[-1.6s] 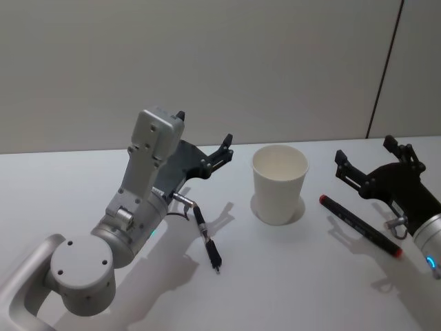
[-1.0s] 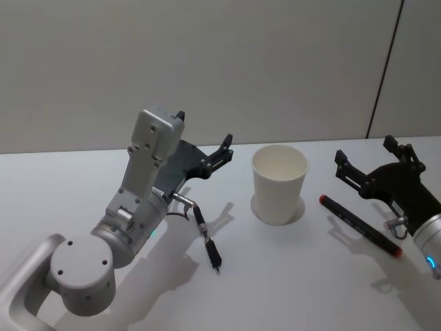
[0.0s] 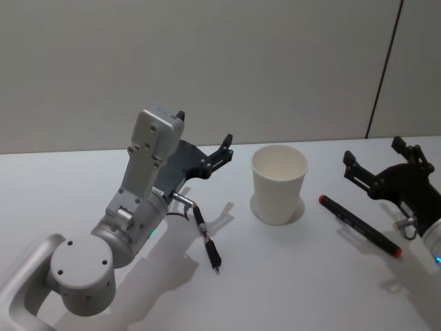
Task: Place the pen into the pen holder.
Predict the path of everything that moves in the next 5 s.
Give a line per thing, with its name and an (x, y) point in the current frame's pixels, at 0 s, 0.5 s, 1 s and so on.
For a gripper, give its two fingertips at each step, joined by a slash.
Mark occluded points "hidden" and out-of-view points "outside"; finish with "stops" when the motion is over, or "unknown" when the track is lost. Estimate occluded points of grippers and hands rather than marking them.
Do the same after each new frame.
robot's right gripper: (346, 154)/(393, 139) (369, 162)/(416, 148) (369, 184)/(414, 169) (356, 207)/(398, 189) (346, 215)/(387, 196) (340, 218)/(380, 200) (334, 221)/(373, 203) (331, 224)/(369, 206) (333, 223)/(364, 208) (335, 221)/(363, 208) (339, 217)/(364, 207)

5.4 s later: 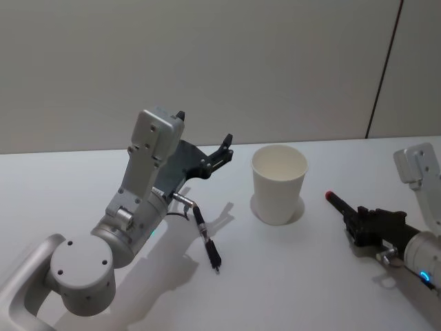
black marker with red ends: (362, 225) (361, 225) (358, 207) (355, 174) (347, 125) (329, 77) (306, 63) (291, 79) (276, 96) (267, 112) (266, 120)
robot's right gripper: (346, 215)/(359, 210) (348, 214)/(355, 211) (347, 201)/(355, 198) (344, 165)/(352, 162) (340, 116)/(348, 113) (322, 61)/(330, 58) (299, 49)/(307, 46) (284, 67)/(292, 63) (268, 85)/(276, 81) (259, 102)/(266, 97) (257, 111)/(264, 105)

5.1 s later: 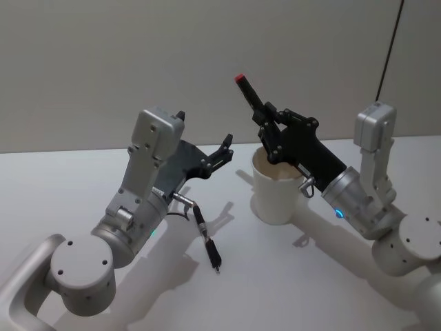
black marker with red ends: (266, 121) (271, 172) (271, 185) (274, 187) stops
robot's left gripper: (183, 116)/(227, 139) (183, 116)/(227, 139) (183, 116)/(227, 139) (183, 116)/(227, 139) (183, 116)/(227, 139) (183, 116)/(227, 139) (183, 116)/(227, 139) (183, 116)/(227, 139) (183, 117)/(228, 139) (176, 124)/(221, 146) (171, 143)/(217, 165)
robot's right gripper: (257, 111)/(264, 106) (249, 117)/(269, 102) (243, 123)/(280, 97) (271, 105)/(311, 84) (298, 100)/(340, 83) (313, 117)/(356, 101) (332, 142)/(378, 127) (339, 153)/(386, 138) stops

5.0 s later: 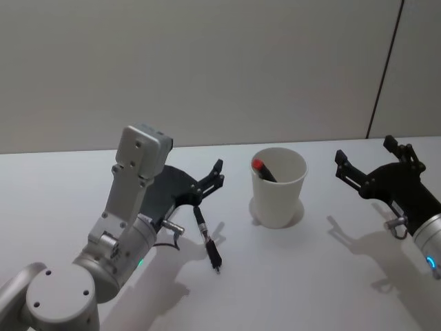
black ballpoint pen with silver tip: (207, 237) (207, 237) (207, 237) (207, 237) (207, 237) (207, 237) (207, 237) (207, 237) (211, 237) (214, 236) (211, 228)
robot's left gripper: (171, 143)/(217, 165) (180, 167)/(226, 187) (192, 189)/(236, 209) (194, 205)/(237, 223) (190, 216)/(232, 233) (190, 222)/(232, 238) (192, 227)/(234, 243) (195, 229)/(232, 243) (205, 233)/(222, 240) (210, 237)/(216, 239) (209, 234)/(215, 236)

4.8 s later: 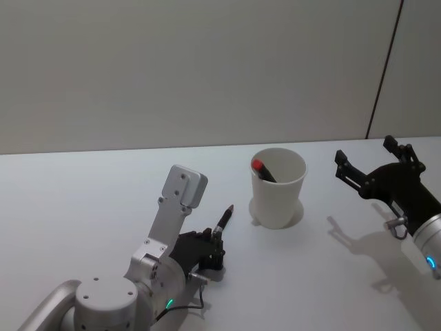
black ballpoint pen with silver tip: (214, 236) (205, 215) (183, 179) (182, 144) (208, 135) (246, 143) (285, 161) (303, 170) (308, 173) stops
robot's left gripper: (210, 237)/(216, 239) (202, 219)/(208, 221) (180, 185)/(187, 186) (176, 152)/(183, 154) (198, 138)/(205, 141) (238, 143)/(244, 148) (280, 161)/(285, 167) (298, 170)/(303, 177) (304, 173)/(309, 180) stops
robot's right gripper: (339, 153)/(386, 138) (339, 153)/(386, 138) (339, 153)/(386, 138) (339, 153)/(386, 138) (339, 153)/(386, 138) (339, 153)/(386, 138) (339, 153)/(386, 138) (339, 153)/(386, 138) (341, 153)/(388, 137) (354, 160)/(398, 143) (358, 174)/(395, 155)

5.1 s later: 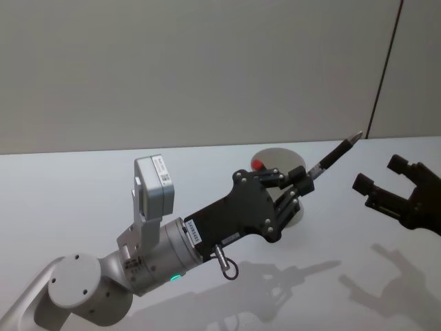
robot's right gripper: (358, 178)/(393, 158) (353, 187)/(378, 168) (347, 174)/(369, 162) (330, 168)/(351, 160) (316, 166)/(335, 163) (307, 162)/(324, 164) (301, 157)/(315, 162) (307, 152)/(321, 157) (315, 146)/(330, 150) (318, 143)/(334, 147) (319, 143)/(332, 145)

